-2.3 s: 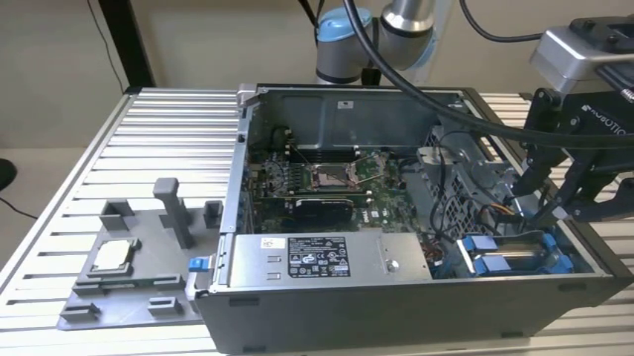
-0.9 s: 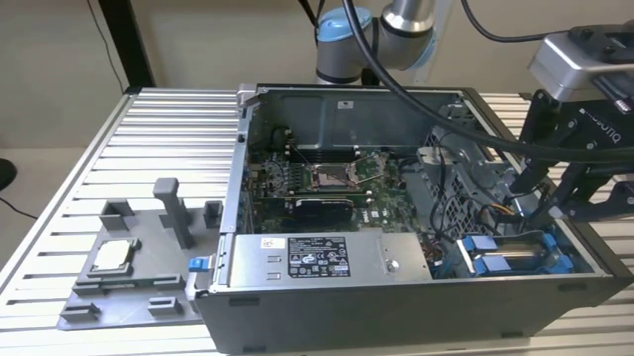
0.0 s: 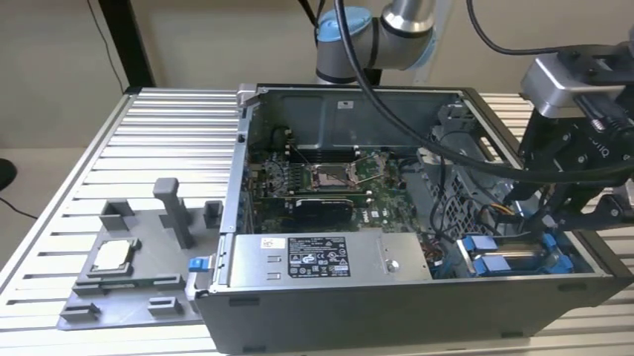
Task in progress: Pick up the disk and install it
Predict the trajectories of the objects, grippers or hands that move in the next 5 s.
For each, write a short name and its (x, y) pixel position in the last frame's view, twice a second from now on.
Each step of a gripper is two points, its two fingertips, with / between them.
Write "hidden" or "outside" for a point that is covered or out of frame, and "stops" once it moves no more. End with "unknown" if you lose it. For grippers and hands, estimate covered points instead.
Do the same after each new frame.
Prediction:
gripper: (512, 173)/(549, 239) (513, 178)/(543, 244) (512, 184)/(538, 249) (510, 185)/(534, 250) (508, 184)/(529, 248) (505, 180)/(523, 244) (503, 177)/(519, 240) (501, 180)/(516, 243) (501, 181)/(516, 244) (503, 177)/(517, 240) (506, 181)/(521, 246)

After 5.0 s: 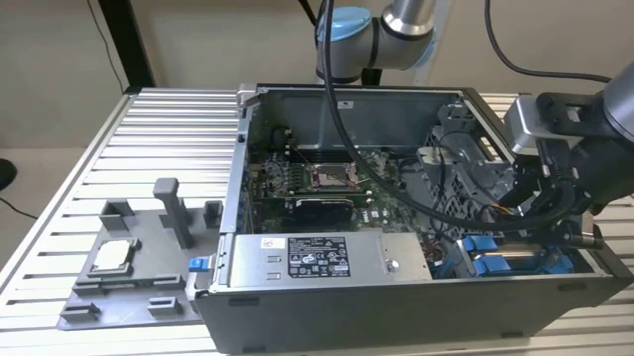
gripper: (506, 181)/(521, 246) (507, 182)/(521, 247) (505, 181)/(520, 246) (505, 181)/(519, 245) (505, 179)/(518, 243) (505, 179)/(518, 243) (505, 213)/(505, 213) (507, 212)/(507, 212) (511, 223)/(511, 223) (511, 226)/(511, 226) (514, 227)/(514, 227)

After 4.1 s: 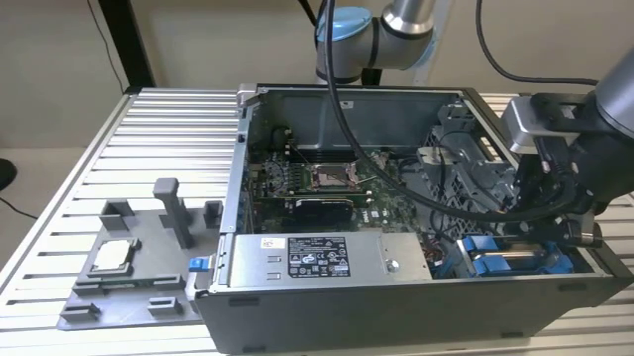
gripper: (511, 224)/(511, 224) (512, 226)/(512, 226) (515, 228)/(515, 228) (517, 229)/(517, 229) (517, 229)/(517, 229) (518, 230)/(518, 230) (519, 228)/(519, 228) (521, 227)/(521, 227) (524, 230)/(524, 230) stops

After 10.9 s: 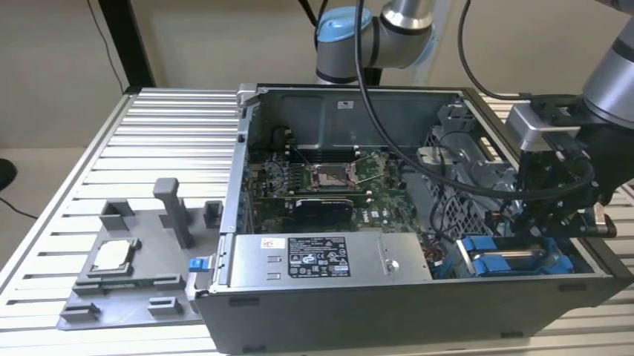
gripper: (520, 234)/(520, 234) (519, 234)/(519, 234) (524, 228)/(524, 228) (531, 219)/(531, 219) (532, 219)/(532, 219) (534, 215)/(534, 215) (538, 216)/(538, 216) stops

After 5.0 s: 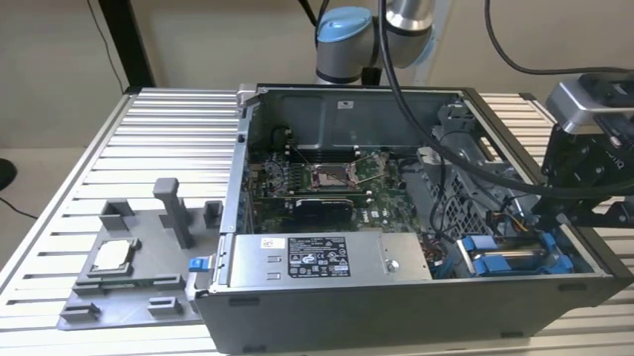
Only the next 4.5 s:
gripper: (542, 216)/(542, 216) (546, 214)/(546, 214) (547, 216)/(547, 216) (546, 215)/(546, 215) (538, 182)/(569, 246) (535, 182)/(564, 245) (535, 180)/(562, 244) (536, 183)/(563, 247) (535, 184)/(560, 249) (537, 197)/(552, 237)

